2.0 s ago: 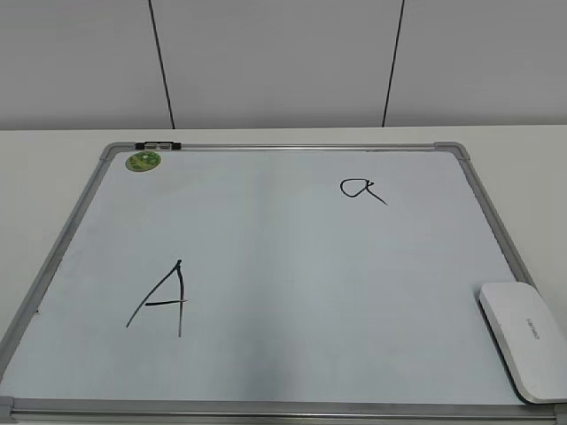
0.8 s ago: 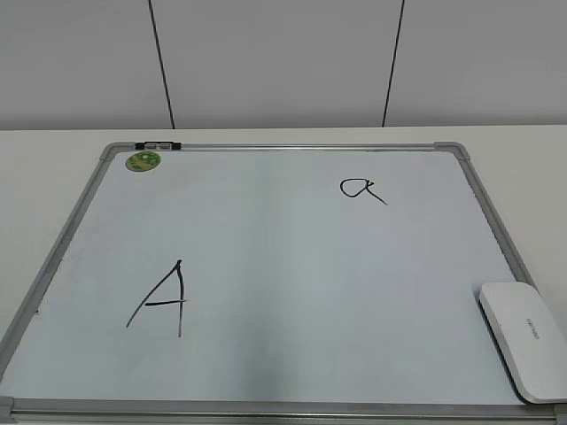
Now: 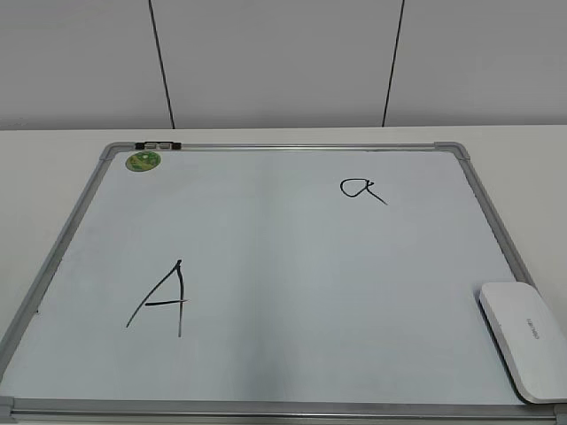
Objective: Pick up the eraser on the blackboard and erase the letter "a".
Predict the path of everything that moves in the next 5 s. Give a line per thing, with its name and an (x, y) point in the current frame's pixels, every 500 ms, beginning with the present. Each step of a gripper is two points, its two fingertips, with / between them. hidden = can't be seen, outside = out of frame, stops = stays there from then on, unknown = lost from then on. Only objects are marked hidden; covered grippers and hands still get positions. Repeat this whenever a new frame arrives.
left gripper: outside outside outside (7, 240)/(57, 242) (21, 240)/(60, 240) (37, 241)/(65, 239) (43, 244)/(64, 242) (48, 248)/(63, 245) (53, 251)/(63, 248) stops

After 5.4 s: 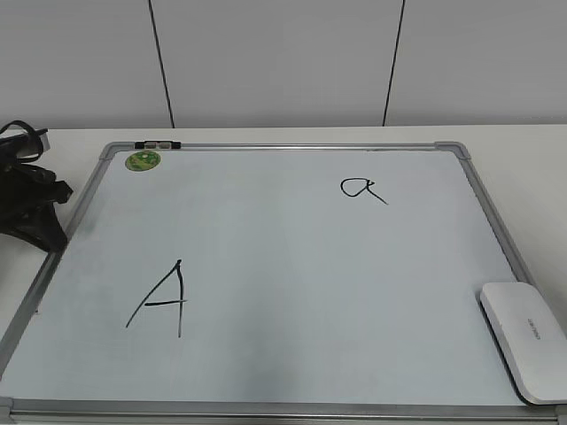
white board eraser: (528, 341) (528, 341) (528, 341) (528, 341) (528, 341) (526, 328) (514, 262) (494, 213) (453, 204) (412, 195) (382, 195)
right gripper: outside (534, 323)/(565, 321) (518, 328)/(565, 325) (502, 338)/(565, 330) (493, 342)/(565, 338) (494, 334)/(564, 327) (480, 265)/(551, 258) (460, 214)/(528, 206) (423, 205)/(482, 196) (386, 196)/(436, 186) (357, 197)/(405, 184)

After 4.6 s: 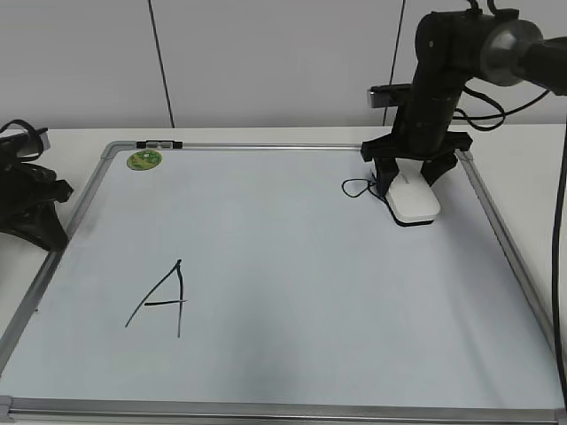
white board eraser: (406, 194) (373, 196) (344, 202) (348, 200) (382, 190) (409, 174) (443, 109) (497, 172) (516, 224) (502, 228) (492, 231)
right gripper: (381, 195)/(430, 185) (348, 198)/(395, 184) (320, 206)/(366, 189) (323, 203)/(370, 188) (357, 191)/(405, 180) (383, 175)/(433, 164) (414, 112)/(470, 99) (464, 180)/(527, 162) (483, 228)/(549, 220) (472, 231)/(534, 226) (463, 232)/(522, 229)

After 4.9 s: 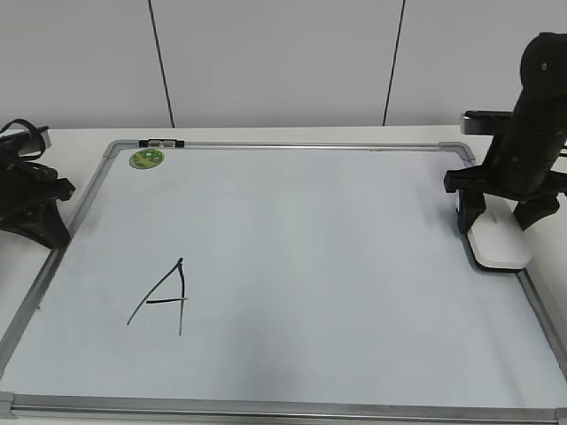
left gripper: (57, 249)/(66, 245) (57, 249)/(66, 245) (57, 249)/(66, 245) (49, 239)/(71, 236) (40, 197)/(70, 192) (5, 130)/(40, 125) (0, 85)/(33, 81) (0, 43)/(30, 40) (0, 15)/(28, 12) outside outside
right gripper: (463, 233)/(523, 229) (462, 228)/(520, 226) (461, 222)/(517, 223) (466, 193)/(523, 191) (470, 180)/(527, 178) (484, 123)/(546, 122) outside outside outside outside outside

